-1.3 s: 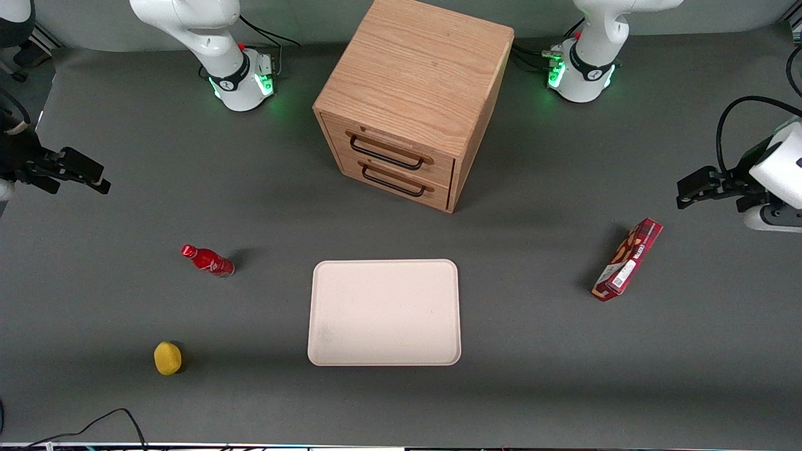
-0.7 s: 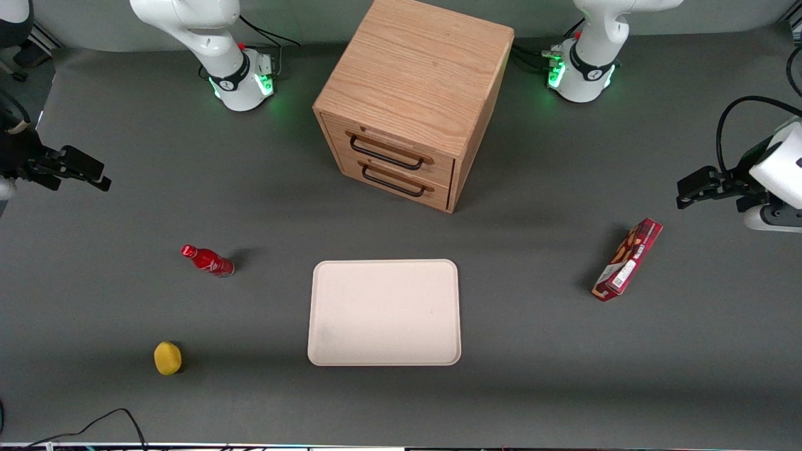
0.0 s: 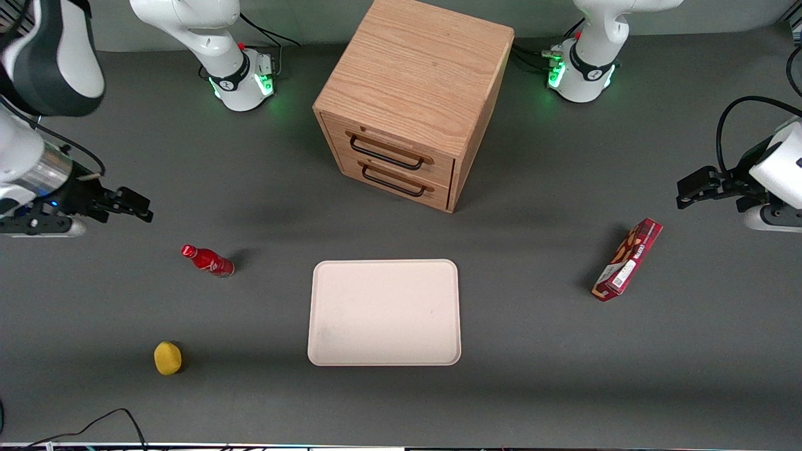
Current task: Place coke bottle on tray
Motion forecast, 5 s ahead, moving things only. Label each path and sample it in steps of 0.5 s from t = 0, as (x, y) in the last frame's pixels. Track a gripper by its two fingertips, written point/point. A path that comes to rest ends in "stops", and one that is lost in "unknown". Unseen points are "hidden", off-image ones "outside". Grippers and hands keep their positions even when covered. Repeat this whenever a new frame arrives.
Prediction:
red coke bottle: (211, 262) (211, 262) (211, 262) (211, 262) (209, 262) (177, 257) (158, 266) (191, 285) (262, 312) (323, 335) (326, 332)
gripper: (107, 217)/(148, 217) (155, 243)/(191, 241) (170, 248)/(204, 245) (180, 249)/(199, 247) (183, 250)/(195, 248) (146, 244)/(159, 242) (102, 231)/(118, 228) (150, 292)/(166, 290) (259, 326)/(273, 323) (303, 325)/(316, 322) (306, 323)/(318, 321)

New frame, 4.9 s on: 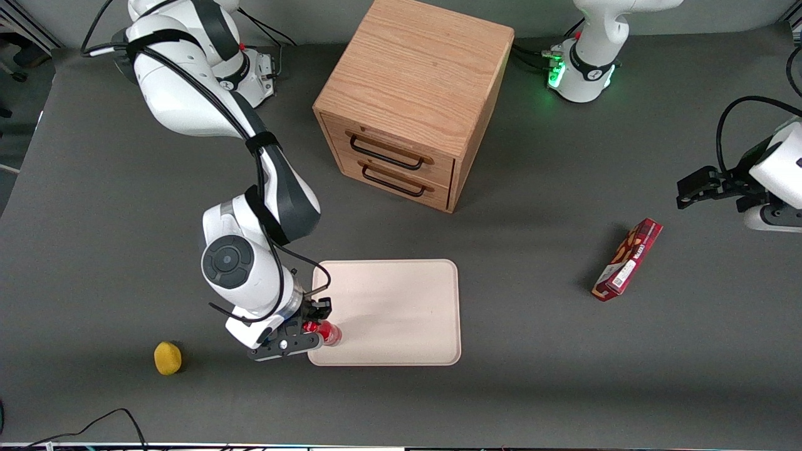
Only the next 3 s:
gripper: (305, 323)/(318, 321) (302, 323)/(322, 319) (280, 322)/(320, 315) (198, 274)/(243, 272) (127, 199)/(170, 201) (87, 171)/(132, 171) (72, 177)/(119, 176)

